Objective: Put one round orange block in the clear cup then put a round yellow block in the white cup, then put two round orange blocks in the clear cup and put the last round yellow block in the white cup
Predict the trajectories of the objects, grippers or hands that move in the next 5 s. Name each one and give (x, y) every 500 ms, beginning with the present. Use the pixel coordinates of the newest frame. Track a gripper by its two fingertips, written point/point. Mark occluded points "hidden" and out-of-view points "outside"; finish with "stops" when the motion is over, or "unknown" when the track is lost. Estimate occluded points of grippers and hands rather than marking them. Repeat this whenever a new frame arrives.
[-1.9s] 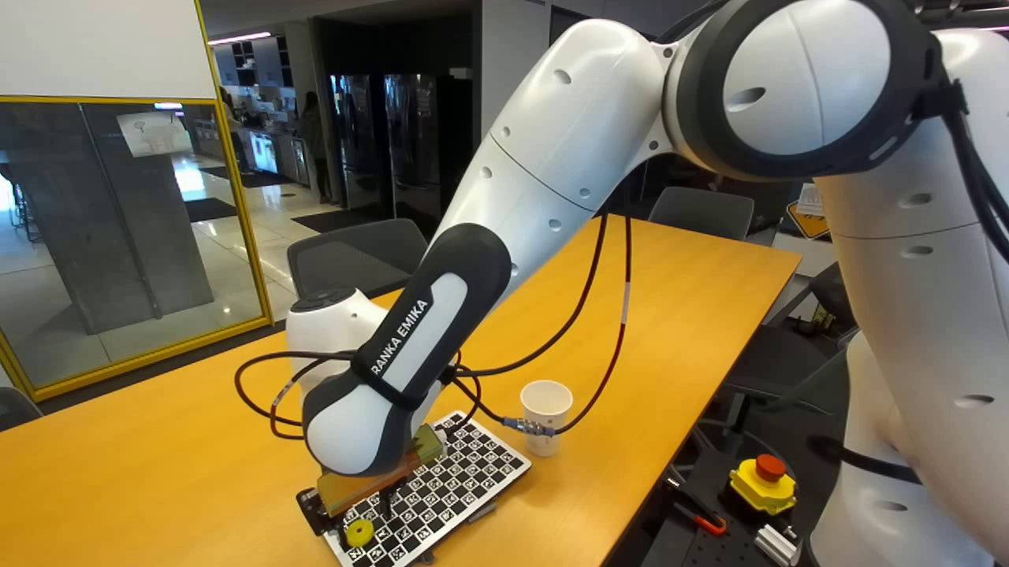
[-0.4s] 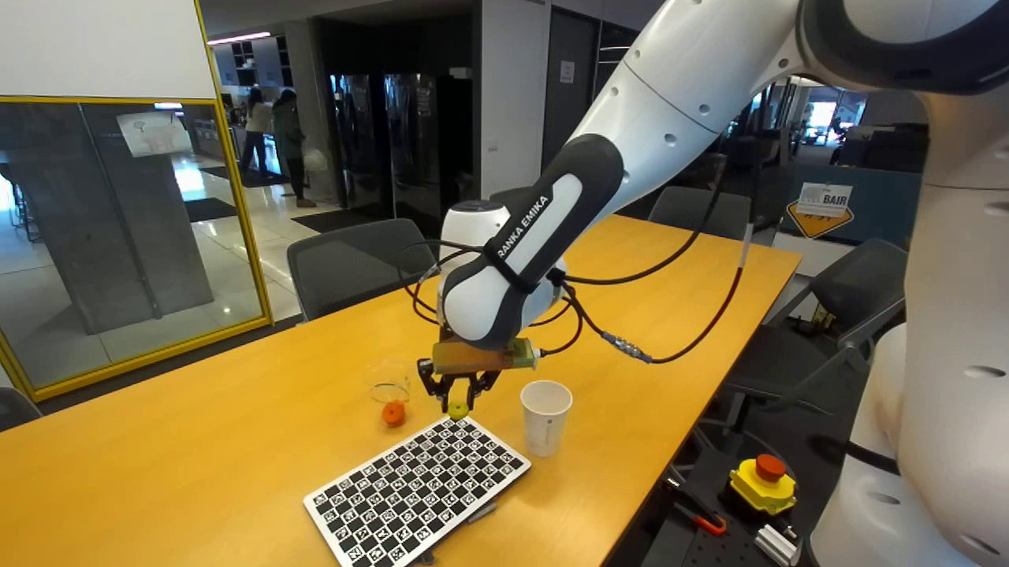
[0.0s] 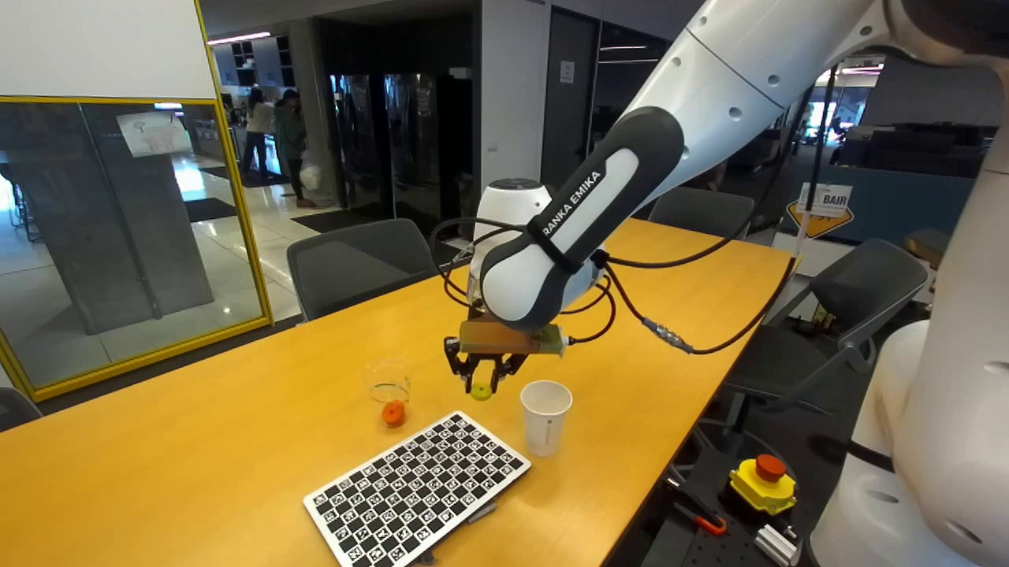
round yellow block: (481, 392) (504, 385) (526, 388) (538, 392) hidden hidden hidden hidden hidden hidden hidden
gripper: (491, 389)/(468, 390) (516, 383)/(494, 381) (540, 387)/(517, 384) (550, 390)/(528, 386) (560, 392)/(515, 385) (538, 424)/(482, 427) (512, 476)/(453, 498) (475, 516)/(420, 553) (451, 548)/outside (442, 562)/outside (433, 565)/outside

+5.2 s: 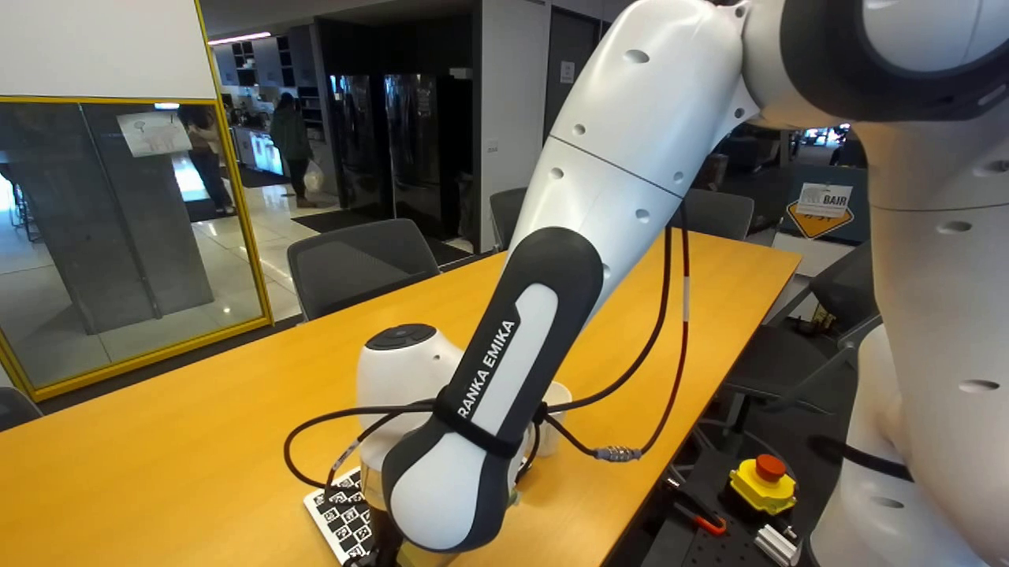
round orange block: hidden hidden hidden hidden (406, 503) (404, 406) (402, 367) (396, 365) (391, 363) (391, 399) (393, 411)
gripper: outside outside outside outside (415, 496)/(387, 513) (419, 392)/(394, 399) (410, 363)/(387, 367) (401, 364)/(379, 367) (402, 360)/(380, 363) (408, 357)/(371, 363) (419, 355)/(370, 364)

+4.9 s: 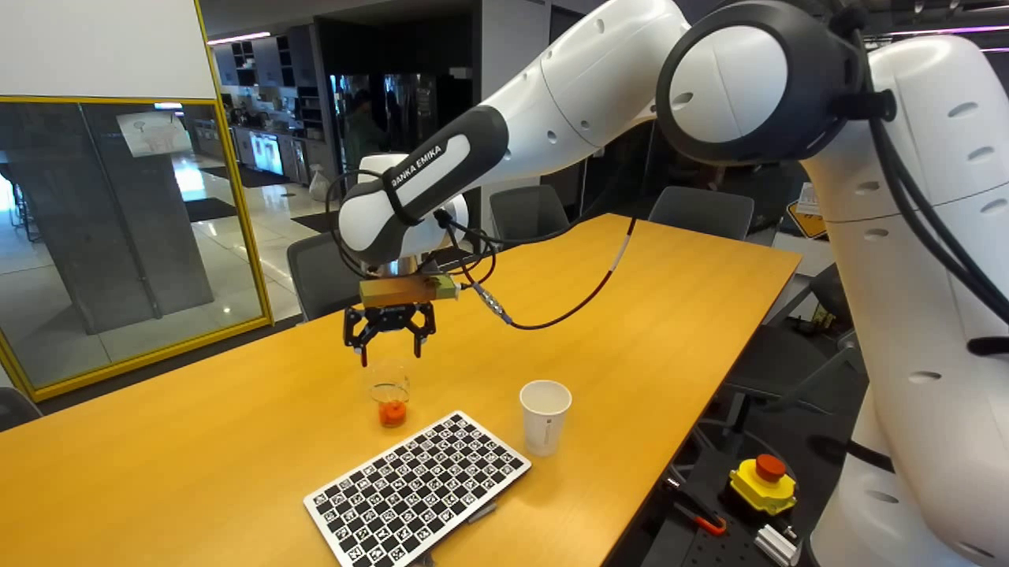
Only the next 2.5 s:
gripper: (417, 355)/(368, 364) (455, 356)/(404, 370) (534, 358)/(482, 374) (617, 336)/(571, 355) (647, 315)/(606, 338) (663, 319)/(624, 345)

